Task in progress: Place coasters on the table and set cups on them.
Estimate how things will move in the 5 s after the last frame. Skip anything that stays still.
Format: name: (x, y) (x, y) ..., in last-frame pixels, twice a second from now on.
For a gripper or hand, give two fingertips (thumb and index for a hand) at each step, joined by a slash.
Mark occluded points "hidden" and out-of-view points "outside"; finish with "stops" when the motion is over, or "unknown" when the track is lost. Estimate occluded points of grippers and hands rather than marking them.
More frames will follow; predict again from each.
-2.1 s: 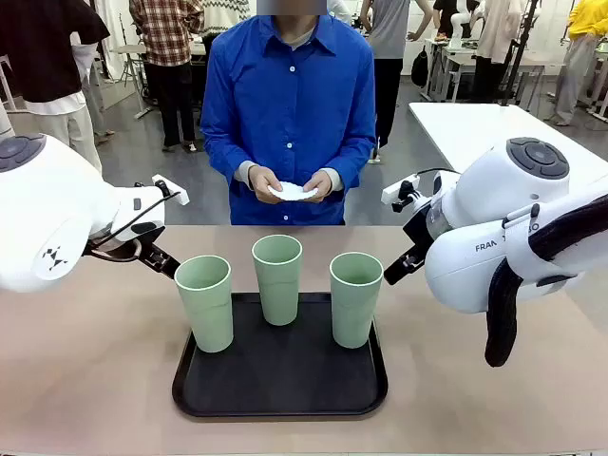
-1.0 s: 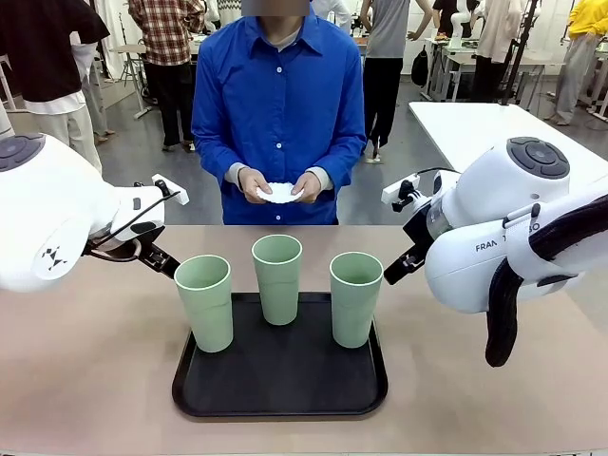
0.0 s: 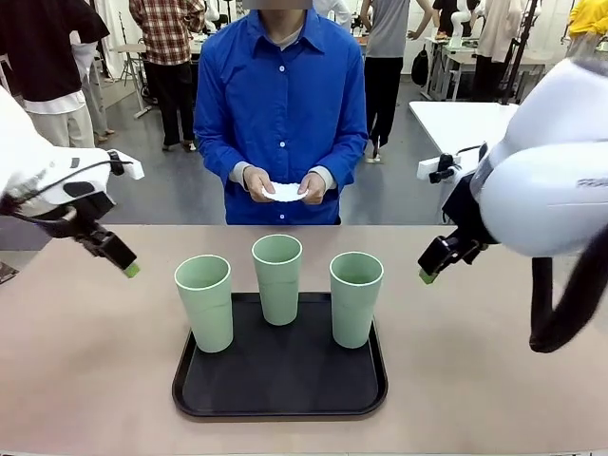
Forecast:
white paper coaster: (284, 192) (282, 191) (281, 190) (280, 190) (279, 189) (278, 189) (205, 209) (135, 238) (99, 274) stops
stack of white paper coasters: (285, 193) (284, 192) (283, 191) (282, 191) (282, 190) (282, 190) (281, 181) (282, 175) (285, 176) (277, 181) (263, 188)
hand on the left: (274, 192)/(275, 199) (272, 191)/(273, 199) (271, 190)/(272, 198) (271, 188)/(272, 197) (271, 187)/(272, 197) (271, 186)/(272, 196) (199, 206)/(190, 209) (132, 235)/(114, 231) (97, 271)/(77, 261) (212, 209)/(204, 214) (258, 187)/(259, 195)
hand on the right: (298, 192)/(299, 199) (297, 190)/(297, 198) (296, 188)/(295, 197) (296, 187)/(293, 197) (296, 187)/(291, 197) (296, 186)/(288, 197) (293, 179)/(281, 187) (292, 174)/(278, 181) (296, 174)/(281, 181) (287, 179)/(273, 186) (270, 186)/(263, 194)
robot's left gripper: (133, 275)/(102, 255) (111, 287)/(79, 269) (106, 270)/(81, 268) (8, 222)/(18, 264) outside outside outside stops
robot's right gripper: (465, 261)/(426, 279) (481, 273)/(437, 291) (480, 272)/(446, 263) (561, 300)/(564, 251) (590, 273)/(606, 218) (594, 277)/(605, 221) (592, 282)/(601, 226) stops

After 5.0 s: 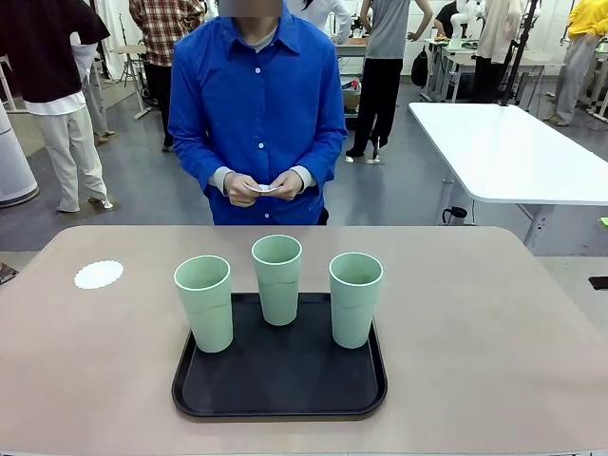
stack of white paper coasters: (263, 188) (258, 191) (270, 189) (284, 185) (286, 186) (288, 187) stops
hand on the left: (258, 187)/(259, 195) (255, 191)/(255, 199) (263, 189)/(264, 197) (275, 186)/(275, 194) (276, 188)/(276, 195) stops
hand on the right: (270, 186)/(263, 194) (266, 189)/(260, 197) (280, 187)/(273, 196) (290, 182)/(294, 193) (292, 184)/(295, 194) (293, 186)/(296, 194) stops
robot's left gripper: outside outside outside (12, 187)/outside (67, 239)/(58, 220) (96, 278)/(96, 249) (107, 269)/(107, 243) (144, 248)/(155, 218) (139, 276)/(161, 247) (135, 285)/(156, 257) (138, 285)/(159, 258)

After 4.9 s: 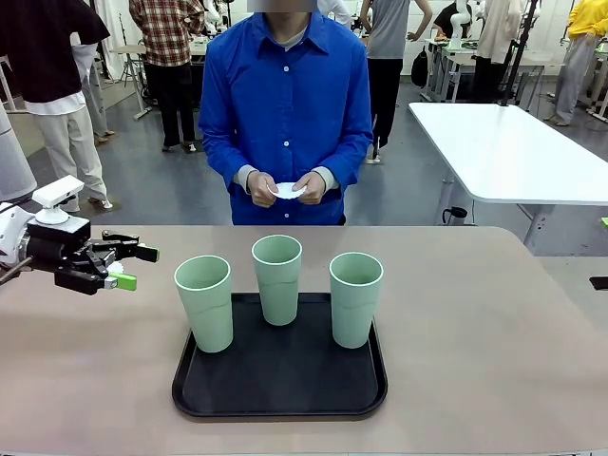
light green cup: (206, 303) (206, 303) (206, 303) (206, 303) (207, 303) (209, 304) (211, 305) (212, 305) (208, 293) (173, 245) (138, 196)
robot's left gripper: (137, 285)/(159, 258) (150, 295)/(170, 265) (166, 310)/(187, 280) (179, 317)/(201, 288) (188, 320)/(211, 291) (194, 324)/(218, 295) (201, 330)/(226, 300) (215, 330)/(231, 311) (214, 328)/(231, 309) (190, 314)/(215, 288) (129, 227)/(161, 210)

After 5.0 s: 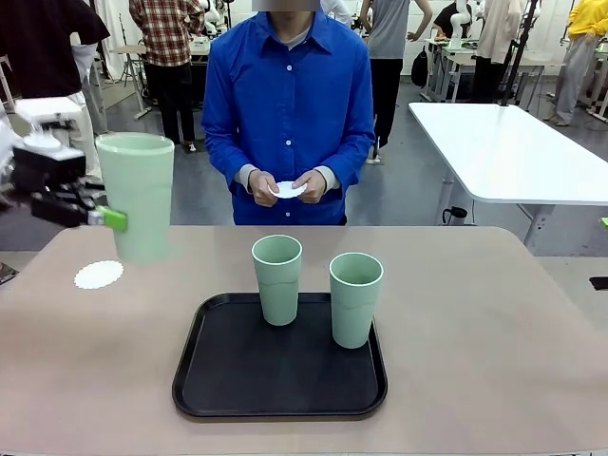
light green cup: (138, 196) (128, 171) (107, 176) (44, 173) (25, 173) (35, 187) (61, 208) (73, 226) (81, 232) (83, 235) (83, 237)
robot's left gripper: (129, 227)/(161, 210) (123, 200)/(158, 184) (107, 203)/(133, 187) (23, 193)/(40, 180) (22, 197)/(38, 181) (43, 213)/(58, 195) (61, 229)/(76, 209) (76, 247)/(91, 229) (86, 250)/(98, 234) (86, 253)/(97, 237) (87, 255)/(98, 240)

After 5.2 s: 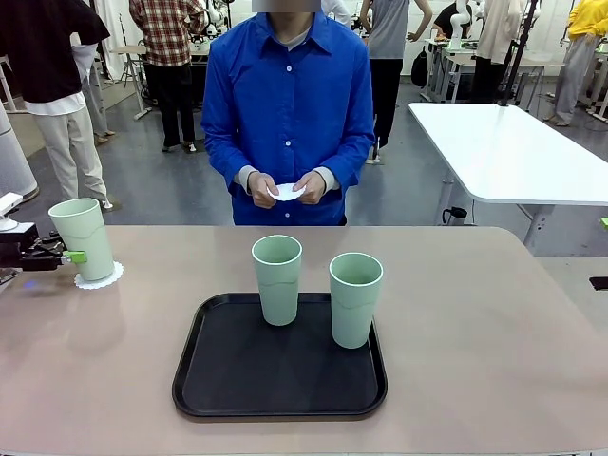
robot's left gripper: (87, 257)/(99, 241) (89, 261)/(101, 244) (88, 263)/(100, 245) (84, 270)/(100, 249) (83, 272)/(101, 251) (79, 274)/(100, 253) (77, 274)/(97, 252) (77, 272)/(97, 250) (67, 270)/(87, 248) (36, 264)/(54, 244) (0, 210)/(1, 202)

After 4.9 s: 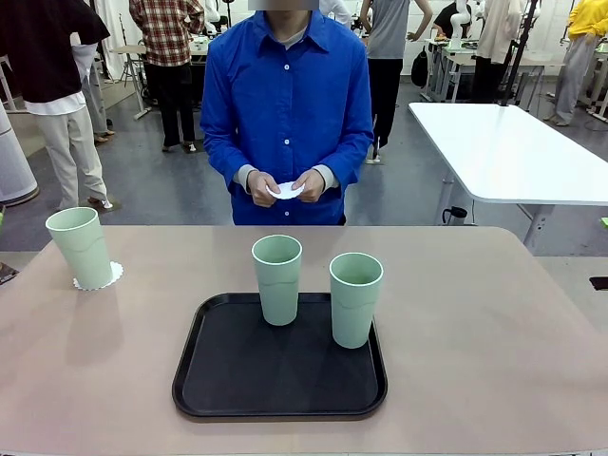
robot's left gripper: (2, 221)/(5, 212) outside outside outside outside outside outside outside outside outside outside

